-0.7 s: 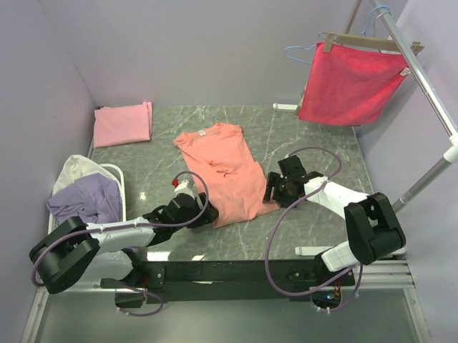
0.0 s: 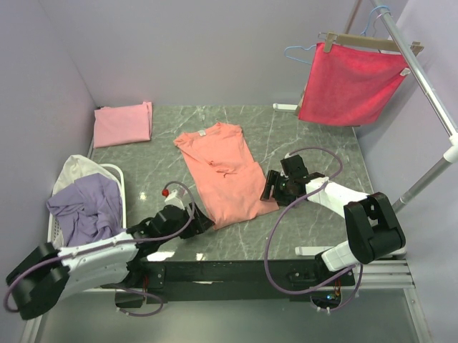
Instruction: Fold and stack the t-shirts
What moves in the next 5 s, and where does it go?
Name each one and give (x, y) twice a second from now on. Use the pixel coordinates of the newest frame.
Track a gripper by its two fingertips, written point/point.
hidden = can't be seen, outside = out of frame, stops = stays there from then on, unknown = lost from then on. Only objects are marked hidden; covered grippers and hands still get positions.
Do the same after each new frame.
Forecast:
robot's left gripper: (199, 226)/(213, 222) (208, 223)/(220, 219) (206, 221)/(215, 218) (207, 223)/(217, 220) (206, 219)/(220, 216) (210, 219)/(227, 215) (210, 223)/(218, 221) (220, 219)/(220, 219) (211, 222)/(211, 222) (202, 218)/(202, 218) (195, 223)/(195, 223)
robot's right gripper: (261, 199)/(276, 203) (260, 198)/(275, 203) (257, 196)/(272, 201) (257, 196)/(271, 201) (256, 195)/(270, 200) (255, 195)/(270, 199) (255, 195)/(270, 200) (256, 195)/(270, 200) (260, 201)/(277, 206) (254, 209)/(265, 213) (259, 225)/(259, 225)

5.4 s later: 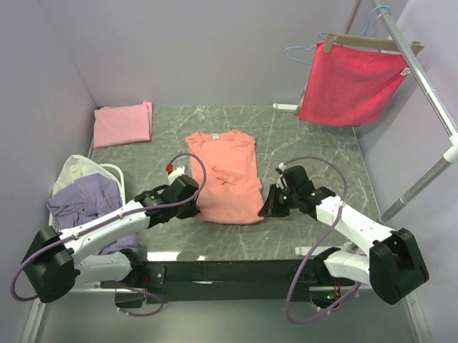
salmon orange t-shirt: (225, 178) (225, 163) (224, 159) (223, 155) (222, 152) (222, 152) (224, 153) (224, 153) (229, 155) (217, 141) (165, 122)
robot's left gripper: (198, 209)/(198, 209) (196, 176)/(196, 176) (196, 143)/(196, 143) (179, 131)/(196, 124) (206, 128)/(218, 124) (195, 136)/(206, 130) (177, 138)/(191, 132) (182, 154)/(196, 148) (202, 156)/(213, 152) (213, 149)/(213, 149) (138, 107)/(139, 107)
robot's right gripper: (259, 214)/(259, 214) (253, 177)/(253, 177) (245, 137)/(245, 137) (245, 124)/(261, 128) (228, 126)/(242, 129) (237, 133)/(251, 137) (250, 140)/(266, 144) (253, 151)/(270, 155) (244, 151)/(260, 156) (242, 152)/(258, 157) (242, 160)/(259, 164)

